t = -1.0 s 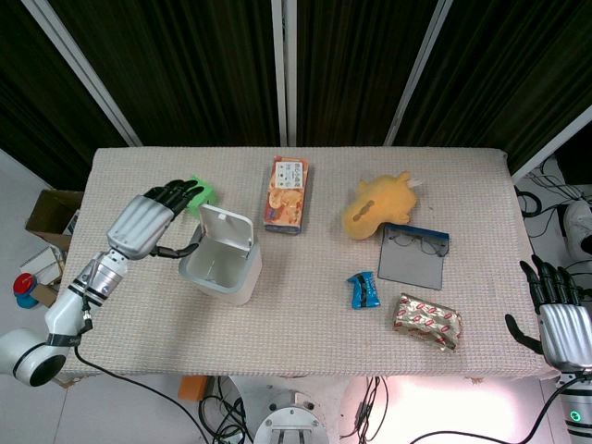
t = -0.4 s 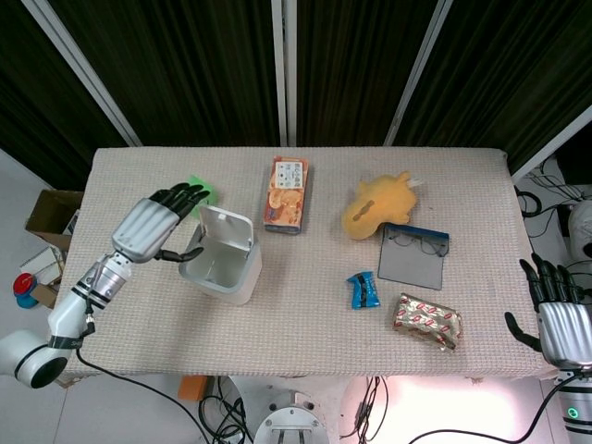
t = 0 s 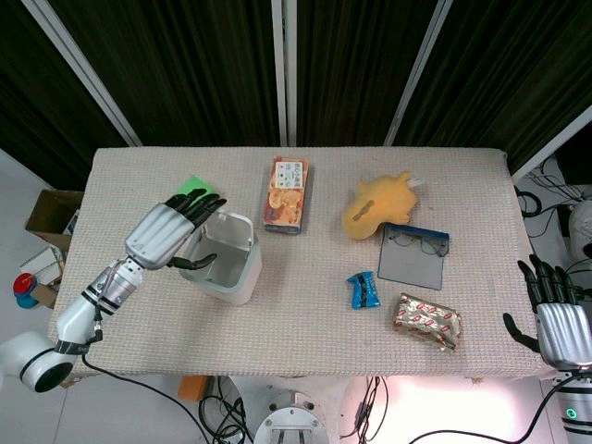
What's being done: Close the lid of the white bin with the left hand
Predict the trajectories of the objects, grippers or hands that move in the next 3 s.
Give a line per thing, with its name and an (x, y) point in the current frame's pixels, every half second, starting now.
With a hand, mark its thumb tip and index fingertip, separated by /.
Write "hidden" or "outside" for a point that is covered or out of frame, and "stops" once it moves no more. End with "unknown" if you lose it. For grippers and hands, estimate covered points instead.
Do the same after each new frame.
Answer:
left robot hand: (216, 255)/(227, 200) (217, 264)/(228, 214) (211, 297)/(225, 247) (215, 308)/(228, 260) (217, 312)/(232, 265) (179, 304)/(180, 249) (136, 311)/(121, 249)

